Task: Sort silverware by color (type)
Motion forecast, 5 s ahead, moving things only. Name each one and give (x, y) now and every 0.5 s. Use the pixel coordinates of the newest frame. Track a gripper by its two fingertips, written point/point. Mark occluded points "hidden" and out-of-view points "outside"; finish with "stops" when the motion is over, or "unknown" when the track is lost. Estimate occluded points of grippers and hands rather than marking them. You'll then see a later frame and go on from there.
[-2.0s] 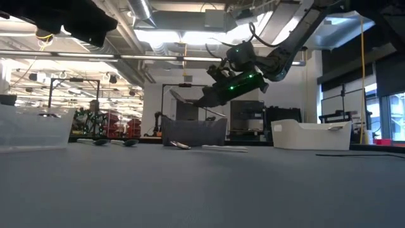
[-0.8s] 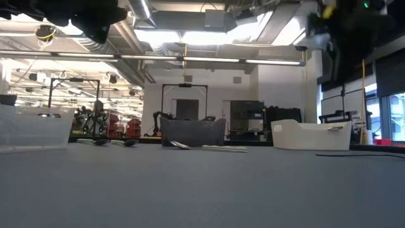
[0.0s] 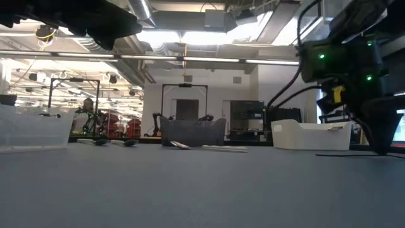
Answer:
black spoon: (370, 155) (369, 155) (357, 149) (297, 113) (221, 68) hidden hidden hidden hidden hidden hidden
robot's left gripper: (140, 28)/(136, 22) (138, 26)/(132, 20) (138, 26)/(132, 19) (139, 26)/(134, 20) (142, 30)/(138, 24) (142, 31)/(138, 25) (142, 30)/(139, 25) (143, 28)/(139, 22) (146, 12)/(143, 5) (147, 8)/(144, 0) (147, 8)/(144, 0)
robot's right gripper: (383, 154)/(378, 152) (385, 156)/(384, 156) (381, 158)/(381, 158) (276, 106)/(276, 106) (212, 64)/(212, 64) (205, 94)/(205, 94) (207, 89)/(210, 88) (266, 47)/(263, 54) outside outside outside

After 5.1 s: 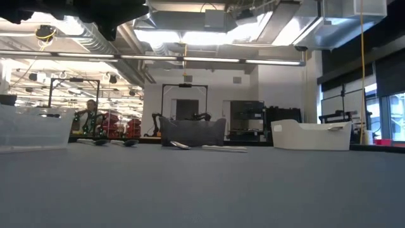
black spoon: hidden (375, 108) (241, 70) (221, 83) (201, 96) hidden hidden hidden hidden hidden hidden
silver spoon with white handle: (208, 148) (208, 148) (208, 148) (208, 148) (208, 148) (208, 148) (208, 148) (208, 148) (208, 147) (207, 147) (210, 121)
robot's left gripper: (147, 8)/(144, 0) (145, 39)/(141, 31) (153, 48)/(151, 42) (162, 56)/(162, 53) (165, 60)/(166, 58) (165, 59)/(166, 57) (166, 57)/(166, 55) (166, 58)/(167, 56) (165, 65)/(166, 63) stops
robot's right gripper: outside (393, 114)/(392, 114) (237, 69)/(237, 69) (207, 59)/(208, 59) (199, 97)/(199, 97) (209, 101)/(212, 100) (219, 105)/(219, 106) (224, 126)/(225, 126) (219, 135)/(220, 135) (220, 153)/(220, 152) (219, 139)/(219, 139)

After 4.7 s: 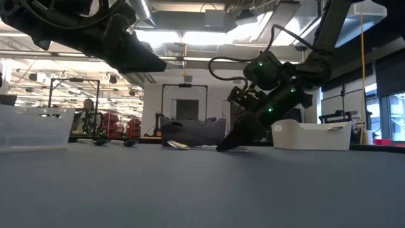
silver spoon with white handle: (206, 147) (213, 103) (220, 59) (218, 34) (220, 21) (219, 18) (211, 22) (200, 22) (166, 28) (98, 43) (38, 63)
robot's left gripper: (165, 67)/(166, 65) (165, 65)/(166, 63) (172, 48)/(173, 45) (190, 23)/(192, 19) (197, 24)/(199, 20) (196, 13)/(198, 2) outside outside (160, 4)/(160, 4) (109, 41)/(110, 41) (35, 75)/(36, 75)
robot's right gripper: (220, 153)/(220, 152) (222, 119)/(222, 118) (221, 59)/(221, 59) (218, 31)/(218, 31) (219, 20)/(219, 20) (218, 16)/(218, 16) (207, 25)/(207, 25) (207, 22)/(207, 23) (233, 7)/(231, 10) (248, 53)/(245, 54) (249, 55)/(245, 56)

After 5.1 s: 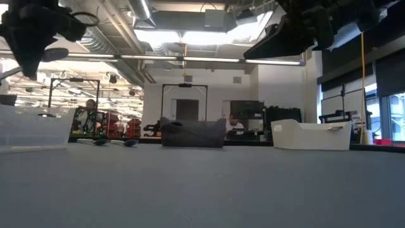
silver spoon with white handle: (27, 67) (27, 113) (27, 141) stops
silver spoon with pale handle: (125, 142) (125, 142) (125, 142) (125, 142) (125, 142) (124, 140) (124, 138) (124, 136) (99, 102) (76, 71) (47, 62)
robot's left gripper: (30, 78)/(31, 78) (0, 104)/(2, 105) (86, 70)/(89, 69) (130, 94)/(133, 95) (132, 132)/(134, 136) (134, 134)/(136, 138) (131, 141)/(132, 145) (131, 131)/(131, 131) (122, 73)/(122, 73) (69, 27)/(69, 27) (38, 17)/(38, 17)
robot's right gripper: (249, 55)/(245, 55) (249, 55)/(245, 55) (248, 54)/(245, 55) (261, 71)/(256, 72) (264, 80)/(260, 80) (263, 79)/(259, 79) (262, 77)/(258, 78) (262, 77)/(258, 77) (256, 69)/(252, 68) (254, 65)/(250, 65) (254, 65)/(250, 65)

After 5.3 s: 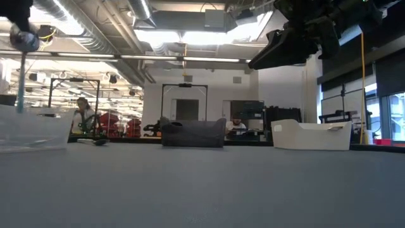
silver spoon with pale handle: (23, 67) (25, 143) stops
silver spoon with pale handle: (94, 141) (94, 141) (94, 141) (94, 141) (94, 141) (94, 141) (98, 137) (110, 125) (104, 74) (46, 54) (14, 93)
robot's left gripper: (24, 33)/(24, 32) (6, 60)/(4, 57) (90, 51)/(92, 50) (114, 94)/(118, 95) (105, 131)/(109, 137) (103, 138)/(106, 144) (105, 141)/(105, 141) (119, 111)/(119, 111) (118, 31)/(118, 31) (41, 6)/(41, 6) outside
robot's right gripper: (254, 65)/(250, 65) (254, 65)/(250, 65) (252, 66)/(248, 66) (248, 76)/(245, 75) (250, 79)/(247, 78) (250, 79)/(247, 78) (250, 79)/(247, 78) (250, 79)/(247, 78) (250, 79)/(247, 78) (249, 78)/(246, 76) (248, 74)/(245, 74)

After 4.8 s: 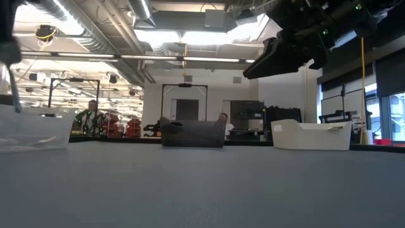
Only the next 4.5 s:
silver spoon with pale handle: (11, 73) (19, 122) (22, 142) stops
robot's left gripper: (6, 44)/(6, 44) outside outside outside outside outside outside outside (73, 17)/(73, 17) (37, 84)/(37, 85)
robot's right gripper: (248, 75)/(245, 74) (249, 75)/(246, 76) (245, 70)/(243, 71) (249, 33)/(244, 38) (249, 27)/(244, 32) (250, 31)/(244, 36) stops

